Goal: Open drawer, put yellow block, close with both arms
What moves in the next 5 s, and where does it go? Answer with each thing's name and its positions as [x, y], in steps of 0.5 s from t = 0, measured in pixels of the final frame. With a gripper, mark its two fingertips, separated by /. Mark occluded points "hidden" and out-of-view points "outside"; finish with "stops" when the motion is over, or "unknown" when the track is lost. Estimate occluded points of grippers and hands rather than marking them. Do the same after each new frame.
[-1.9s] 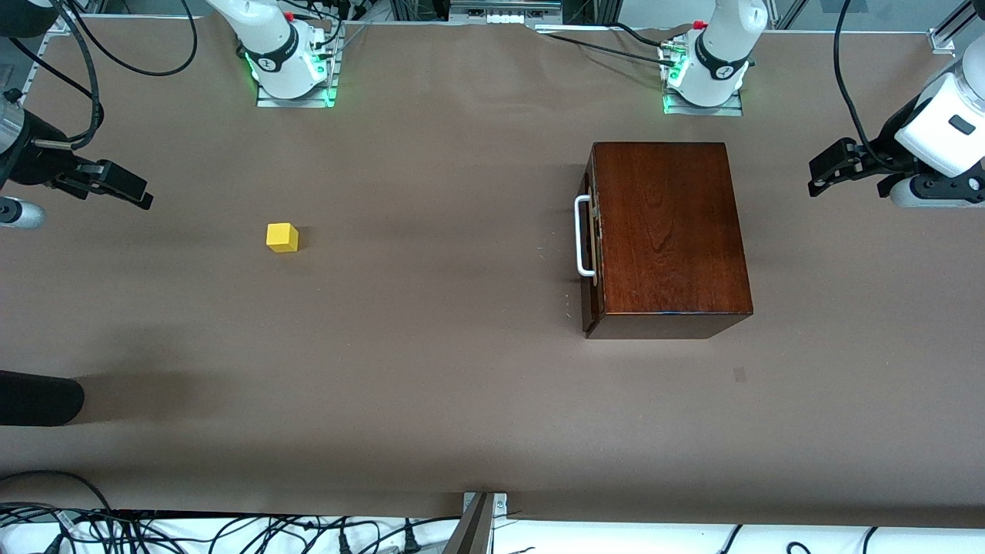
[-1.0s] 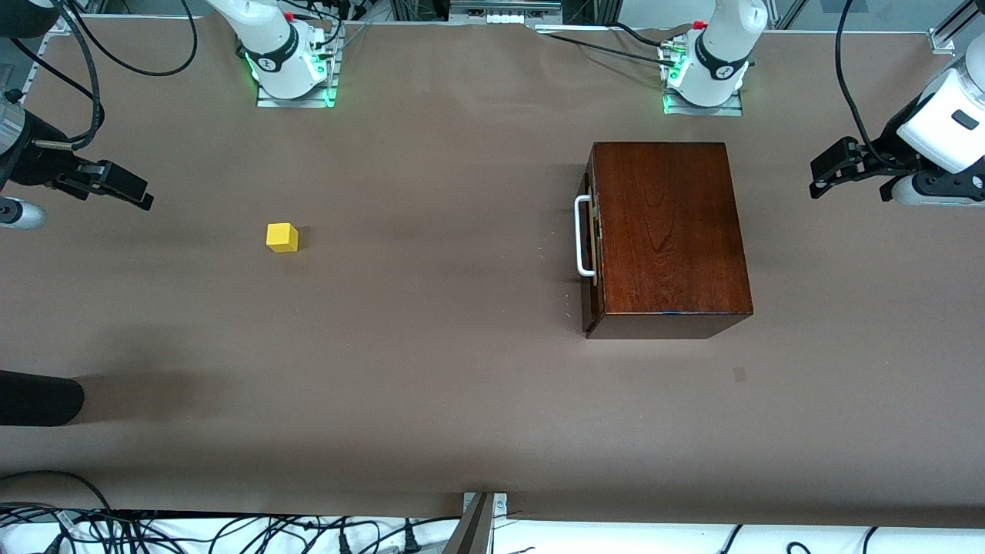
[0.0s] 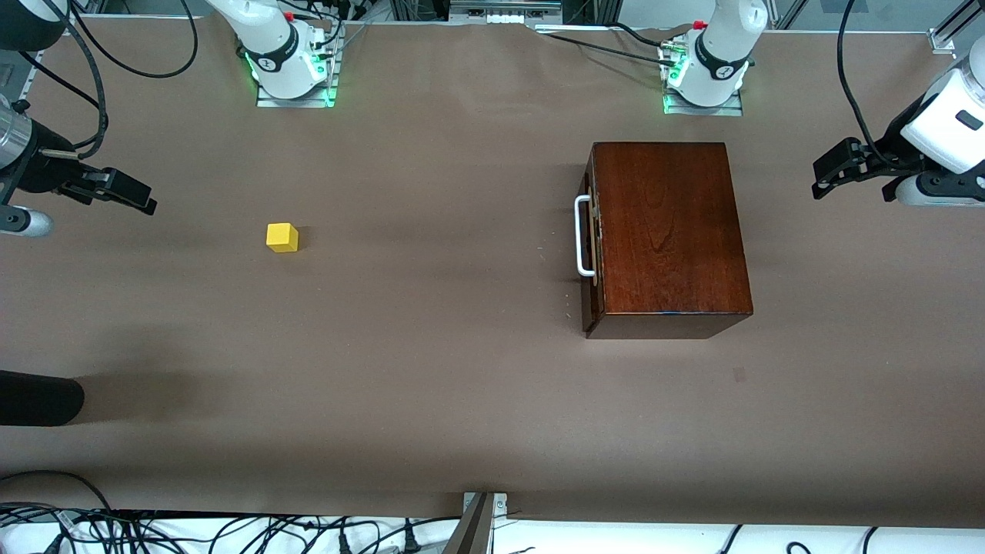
robot's left gripper: [817, 193]/[882, 195] [819, 193]/[884, 195] [819, 193]/[884, 195] [814, 198]/[878, 200] [815, 198]/[880, 199] [816, 197]/[881, 199] [810, 201]/[873, 203] [770, 201]/[833, 206] [637, 192]/[695, 192] [540, 205]/[591, 200] [524, 215]/[570, 210]
robot's right gripper: [94, 199]/[151, 209] [103, 197]/[159, 206] [109, 195]/[165, 204] [112, 193]/[167, 202] [112, 197]/[168, 206] [115, 197]/[171, 206] [115, 196]/[170, 205] [115, 196]/[171, 205] [117, 196]/[172, 204] [124, 186]/[180, 195] [149, 176]/[201, 182]

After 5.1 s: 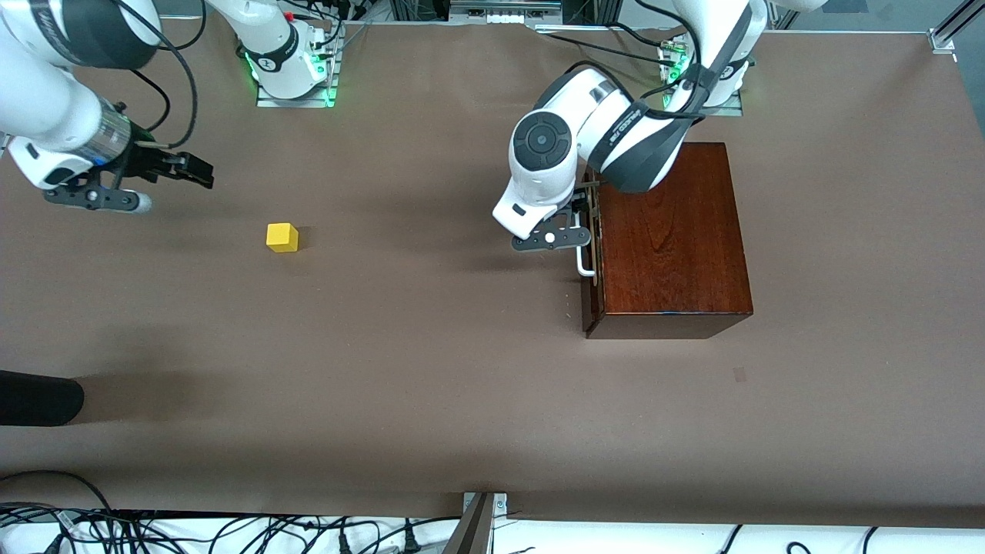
yellow block: [282, 237] [282, 237] [282, 237] [282, 237] [282, 237] [281, 237] [277, 239] [273, 241] [260, 238] [221, 228] [192, 225]
wooden drawer with white handle: [648, 237] [648, 237] [648, 237] [648, 237] [648, 237] [644, 237] [631, 237] [619, 237] [608, 237] [602, 237] [593, 237]
robot's left gripper: [523, 217]/[568, 212] [530, 226]/[573, 222] [533, 227]/[577, 226] [538, 234]/[582, 233] [536, 238]/[579, 236] [531, 238]/[574, 236] [520, 237]/[563, 236] [502, 229]/[545, 230] [492, 228]/[534, 229] [488, 228]/[530, 229] [477, 228]/[519, 229]
robot's right gripper: [156, 178]/[207, 183] [204, 199]/[247, 204] [225, 213]/[265, 217] [249, 223]/[287, 224] [258, 229]/[295, 228] [263, 233]/[297, 231] [270, 234]/[292, 233] [268, 238]/[290, 237] [253, 235]/[276, 234] [207, 218]/[234, 217] [180, 216]/[209, 216]

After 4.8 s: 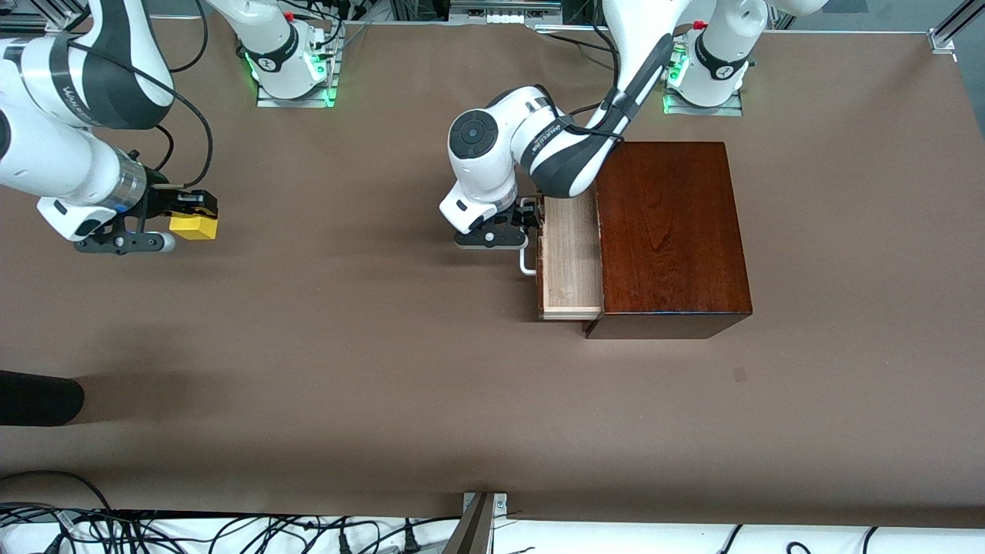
yellow block: [194, 225] [189, 227] [188, 227] [188, 225] [227, 223] [283, 221] [365, 218] [465, 208] [546, 200] [559, 208] [562, 215]
robot's left gripper: [482, 228]/[523, 229] [473, 227]/[515, 228] [468, 224]/[511, 225] [477, 200]/[524, 200] [537, 199]/[591, 194] [666, 193]/[726, 192] [786, 178]/[847, 180] [820, 178]/[881, 178] [840, 182]/[899, 178] [845, 184]/[904, 179] [838, 190]/[897, 185]
robot's right gripper: [185, 214]/[213, 214] [179, 218]/[208, 218] [178, 216]/[207, 217] [178, 215]/[207, 215] [178, 213]/[207, 214] [232, 207]/[262, 210] [355, 202]/[384, 210] [471, 205]/[498, 213] [530, 196]/[557, 201] [547, 200]/[573, 205] [551, 203]/[577, 207]

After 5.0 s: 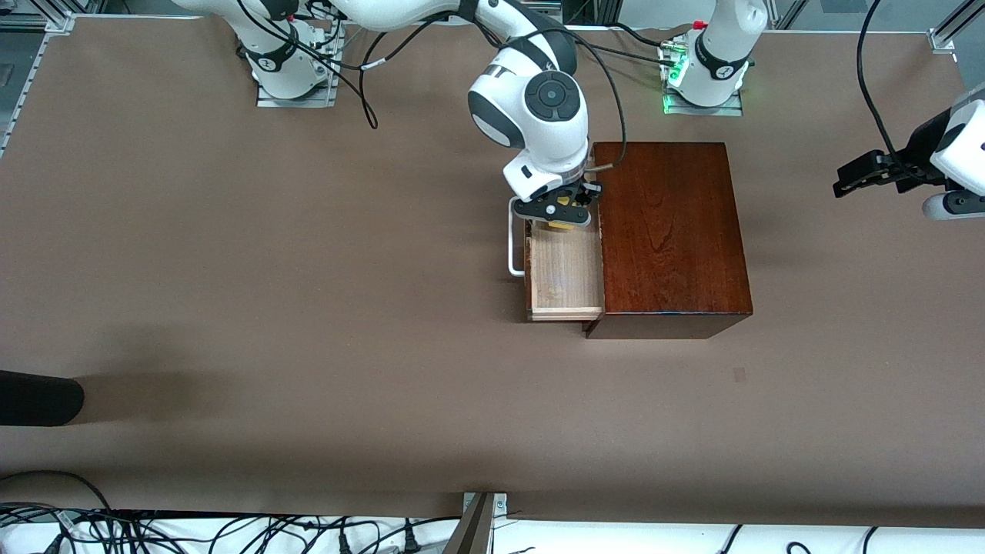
robot's left gripper: [838, 191]/[896, 186] [829, 199]/[887, 195] [822, 206]/[879, 202] [830, 215]/[888, 210] [816, 200]/[875, 197] [712, 192]/[770, 182] [588, 195]/[638, 172] [490, 220]/[527, 190] [466, 225]/[488, 204] [484, 224]/[484, 223] [501, 238]/[501, 238]
robot's right gripper: [551, 204]/[577, 208] [544, 205]/[583, 211] [524, 197]/[569, 207] [442, 204]/[492, 218] [349, 213]/[402, 225] [223, 217]/[281, 222] [108, 206]/[168, 208] [78, 200]/[138, 204] [77, 202]/[137, 205] [91, 206]/[149, 207] [96, 203]/[153, 200]

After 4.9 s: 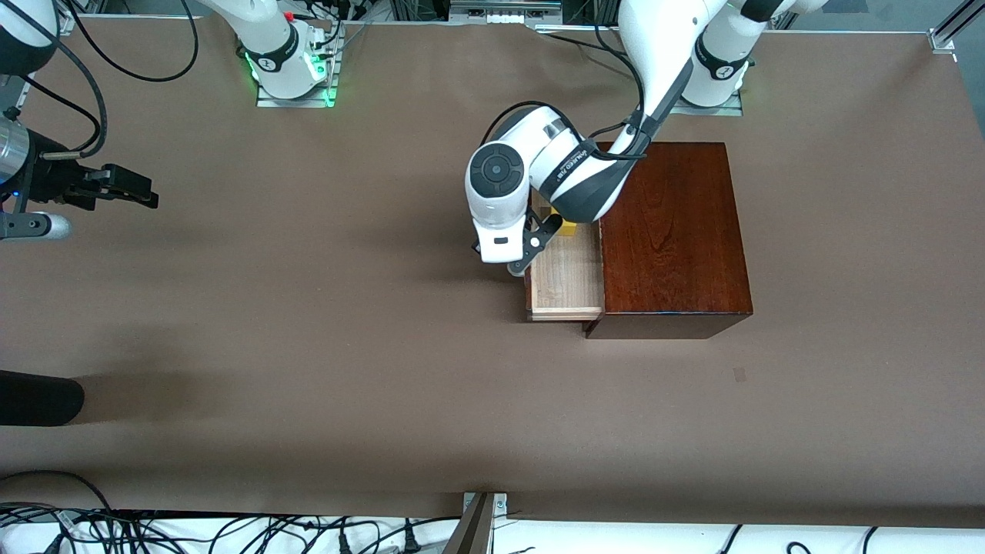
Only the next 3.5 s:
yellow block: [563, 218] [573, 218] [598, 220] hidden hidden hidden hidden hidden
wooden drawer with white handle: [585, 237] [597, 237] [627, 237] [643, 237] stops
robot's left gripper: [498, 237]/[498, 236] [511, 239]/[511, 239] [537, 238]/[538, 238] [570, 238]/[570, 238] [572, 229]/[592, 215] [630, 199]/[681, 178] [762, 175]/[821, 171] [796, 167]/[860, 166]
robot's right gripper: [96, 204]/[154, 203] [94, 201]/[152, 198] [109, 200]/[167, 197] [113, 201]/[171, 197] [115, 201]/[174, 197] [115, 201]/[174, 197] [115, 201]/[174, 197] [97, 198]/[156, 195]

